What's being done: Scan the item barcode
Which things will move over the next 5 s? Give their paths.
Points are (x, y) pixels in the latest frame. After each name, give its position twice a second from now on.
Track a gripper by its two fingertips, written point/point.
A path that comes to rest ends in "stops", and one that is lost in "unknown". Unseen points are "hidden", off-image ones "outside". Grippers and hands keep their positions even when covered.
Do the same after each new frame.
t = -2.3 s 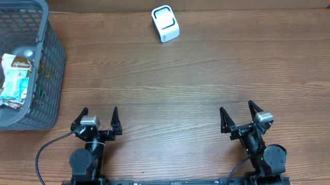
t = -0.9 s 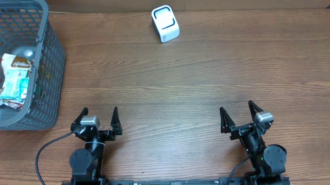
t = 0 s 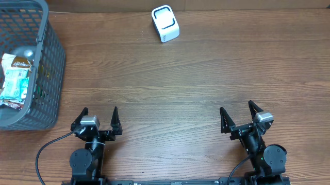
robot's left gripper: (87, 109)/(114, 107) (87, 109)/(114, 107) (87, 109)/(114, 107) (87, 109)/(114, 107) (87, 108)/(114, 107) (59, 100)/(98, 102) (41, 86)/(85, 87) (54, 44)/(91, 45) outside/(25, 48) outside/(26, 71) (0, 94)/(28, 80)

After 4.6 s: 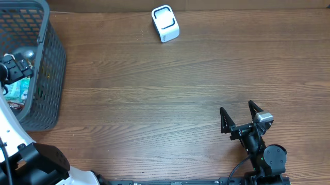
jar with green lid: (31, 93) (31, 93) hidden hidden hidden hidden hidden (60, 22) (134, 40) (167, 68) (184, 84)
small teal and white packet: hidden hidden hidden hidden hidden hidden hidden hidden (28, 115) (16, 115) (11, 115)
robot's left gripper: outside/(25, 71) (2, 94)/(29, 80) (22, 94)/(45, 82) (30, 97)/(49, 87) (32, 96)/(47, 87) (29, 94)/(44, 86) outside (49, 20)/(66, 12) (127, 32)/(146, 34) (159, 59)/(176, 60) (185, 83)/(200, 85)

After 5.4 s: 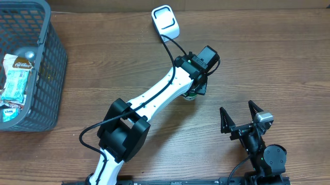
yellow bottle with silver cap: (38, 66) (38, 66) (38, 66) (38, 66) (38, 66) (38, 66) (38, 66) (38, 66) (37, 65) (35, 64) (44, 34)
robot's left gripper: (183, 85)/(198, 87) (182, 86)/(198, 86) (177, 90)/(201, 86) (161, 57)/(188, 57) (48, 15)/(86, 13) outside/(10, 27) (10, 56)/(32, 49) (25, 63)/(44, 56) (33, 61)/(46, 57) (31, 60)/(40, 57) outside

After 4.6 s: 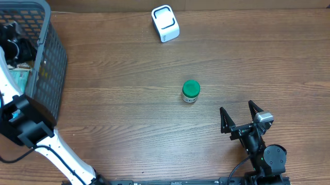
yellow bottle with silver cap: (35, 64) (46, 27) (84, 20) (146, 48) (170, 56) (166, 55) (157, 55) (162, 57) (162, 63) stops
robot's left gripper: (26, 55)/(35, 52) outside (79, 16)/(91, 13) (147, 42)/(157, 41) (172, 48)/(181, 48) (164, 47)/(173, 47) (155, 45)/(164, 45) (160, 47)/(168, 46) (160, 52)/(168, 52) (158, 55)/(169, 55) (155, 56)/(170, 56)

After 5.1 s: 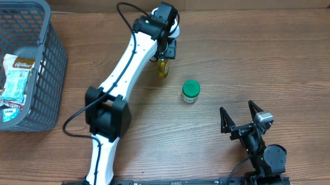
robot's left gripper: (155, 52)/(170, 52) (121, 30)/(129, 30) (31, 48)/(31, 48) outside outside/(15, 72) (1, 92)/(29, 84) outside/(23, 92) (1, 125)/(22, 113) (7, 124)/(23, 115) (16, 122)/(21, 119) (11, 102)/(11, 102)

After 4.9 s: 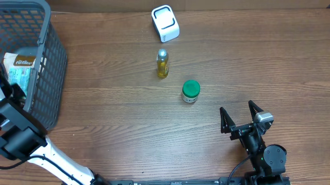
small teal and white packet: hidden hidden (44, 26) (120, 51) (162, 82) (171, 98) (171, 104) (171, 105) stops
robot's left gripper: (15, 110)/(16, 110) outside (48, 30)/(48, 30) (130, 56)/(131, 56) (168, 88)/(168, 88) (171, 101)/(172, 100) (169, 107)/(173, 105) (165, 108)/(174, 102) (161, 101)/(172, 97) (157, 102)/(178, 103) (160, 101)/(173, 101)

